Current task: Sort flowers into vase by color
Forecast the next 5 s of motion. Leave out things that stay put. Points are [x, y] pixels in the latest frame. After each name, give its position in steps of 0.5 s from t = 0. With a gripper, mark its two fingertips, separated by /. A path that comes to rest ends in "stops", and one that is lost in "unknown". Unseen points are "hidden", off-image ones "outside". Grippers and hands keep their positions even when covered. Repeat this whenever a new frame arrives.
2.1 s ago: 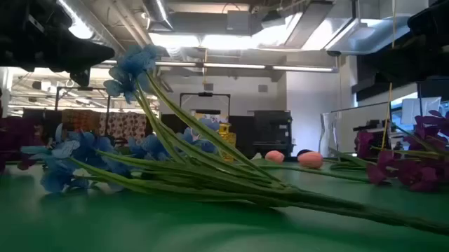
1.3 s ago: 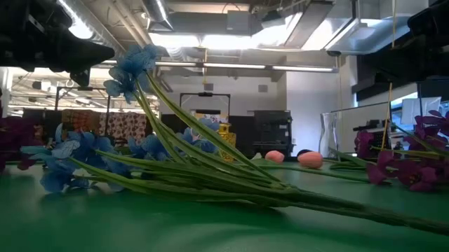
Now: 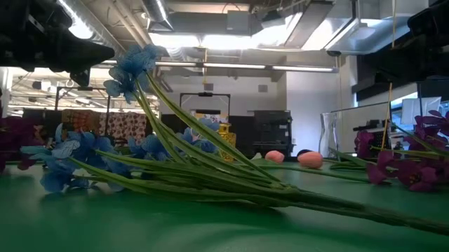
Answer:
robot's right gripper: [363, 62]/[362, 62] [363, 62]/[363, 62] [363, 62]/[362, 62] [363, 62]/[362, 62] [363, 43]/[363, 43] [358, 29]/[358, 29] [330, 53]/[330, 53] [290, 102]/[289, 104] [272, 135]/[270, 137] [258, 156]/[258, 156] [260, 171]/[260, 170]

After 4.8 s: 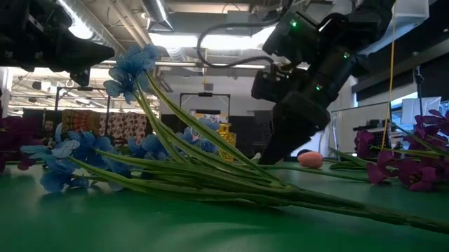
dark tulip with green stem: [258, 168] [258, 168] [258, 168] [258, 168] [258, 168] [258, 168] [251, 166] [246, 140] [237, 82] [247, 63] [257, 44]
robot's right gripper: [260, 167]/[260, 166] [261, 167]/[261, 165] [256, 147]/[257, 149] [261, 153]/[262, 153] [258, 151]/[259, 152] [263, 174]/[263, 173] [259, 168]/[259, 168] [258, 139]/[258, 139] [254, 82]/[254, 82] [245, 13]/[245, 13] [247, 3]/[247, 3]

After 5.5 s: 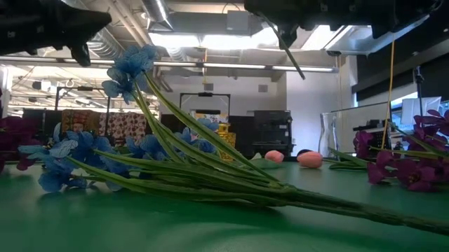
dark tulip with green stem: [267, 24] [265, 24] [265, 23] [265, 22] [265, 10] [264, 8] [265, 9] [264, 9] [263, 12] [239, 18] [220, 31]
robot's left gripper: [109, 15]/[109, 15] [110, 8]/[110, 8] [128, 7]/[128, 7] outside outside outside outside outside outside outside [217, 24]/[217, 24]
robot's right gripper: [248, 6]/[248, 7] [246, 8]/[246, 8] [246, 8]/[246, 8] [247, 4]/[247, 5] outside outside outside outside outside [256, 1]/[257, 17] [272, 16]/[271, 30]

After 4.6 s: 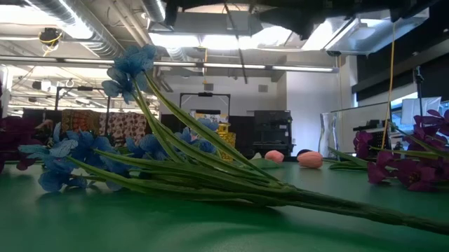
dark tulip with green stem: [231, 20] [217, 34] [216, 63] [224, 84] [222, 87] [239, 105] stops
robot's left gripper: outside [216, 31]/[216, 31] [217, 64]/[217, 64] [225, 84]/[225, 83] [222, 87]/[225, 86] [210, 90]/[215, 88] [211, 25]/[214, 17] outside [206, 31]/[208, 21] [202, 37]/[203, 27] [202, 37]/[204, 26]
robot's right gripper: [262, 2]/[262, 17] [272, 16]/[271, 30] [271, 17]/[271, 30] [271, 18]/[271, 31] [272, 20]/[272, 33] [272, 22]/[272, 34] [275, 31]/[275, 43] [289, 24]/[287, 38] [326, 62]/[324, 74] [369, 54]/[362, 69] outside/[445, 86]

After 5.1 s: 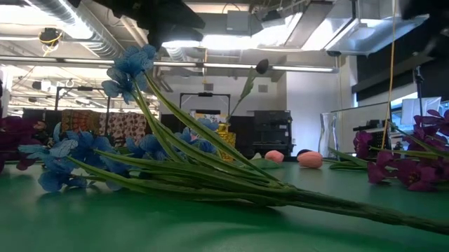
purple flower bunch: [417, 155] [417, 155] [418, 157] [420, 159] [420, 157] [410, 144] [379, 94] [347, 44] [317, 13] [289, 11] [262, 8]
robot's right gripper: outside outside outside outside outside outside outside [352, 5]/[351, 6] outside outside [249, 5]/[249, 6]

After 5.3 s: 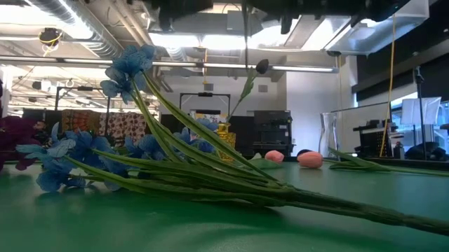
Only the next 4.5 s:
purple flower bunch: [245, 7] [245, 7] [245, 9] [245, 10] [244, 11] [245, 11] [233, 10] [225, 17] [230, 43] [232, 72]
robot's left gripper: [213, 2]/outside [230, 12]/[234, 2] [252, 19]/[256, 9] [248, 16]/[253, 7] [247, 26]/[251, 20] [250, 21]/[250, 21] [237, 18]/[237, 18] [223, 29]/[223, 29] [231, 66]/[231, 66] [229, 92]/[229, 91]
robot's right gripper: outside outside outside [248, 2]/[248, 3] [248, 2]/[248, 3] outside outside/[253, 10] outside/[261, 8] [277, 7]/[270, 24] [281, 21]/[274, 37]

